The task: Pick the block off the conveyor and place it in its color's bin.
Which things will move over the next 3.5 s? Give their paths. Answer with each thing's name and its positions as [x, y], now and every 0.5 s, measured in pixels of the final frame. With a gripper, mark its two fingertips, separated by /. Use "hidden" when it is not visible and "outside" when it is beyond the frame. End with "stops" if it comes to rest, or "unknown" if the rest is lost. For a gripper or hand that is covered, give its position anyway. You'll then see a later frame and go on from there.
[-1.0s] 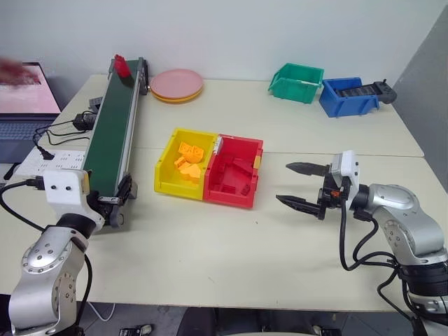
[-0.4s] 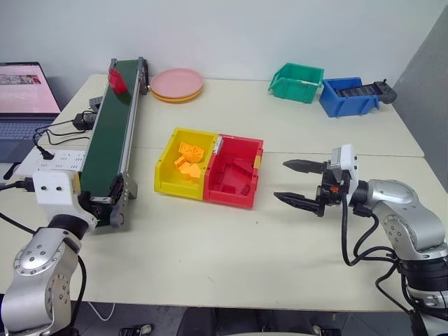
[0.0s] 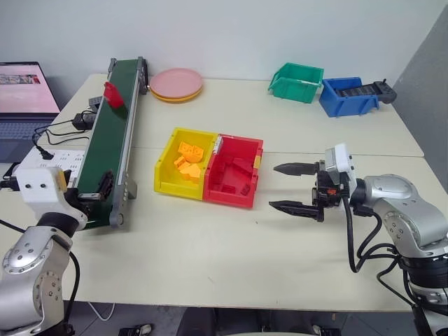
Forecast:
red toy block: [113, 95] [107, 113] [101, 136] [94, 162] [94, 177] [150, 152] [201, 156] [234, 178]
left gripper: [69, 170]/[110, 171] [65, 169]/[105, 170] [71, 169]/[109, 169] [75, 176]/[112, 174] [84, 171]/[115, 173] [148, 143]/[175, 152] [201, 146]/[224, 160] [235, 147]/[251, 165]
right gripper: [273, 169]/[269, 203] [270, 170]/[266, 205] [270, 174]/[267, 208] [271, 176]/[268, 210] [273, 175]/[270, 210] [281, 171]/[275, 205] [289, 174]/[280, 207] [296, 171]/[285, 204]

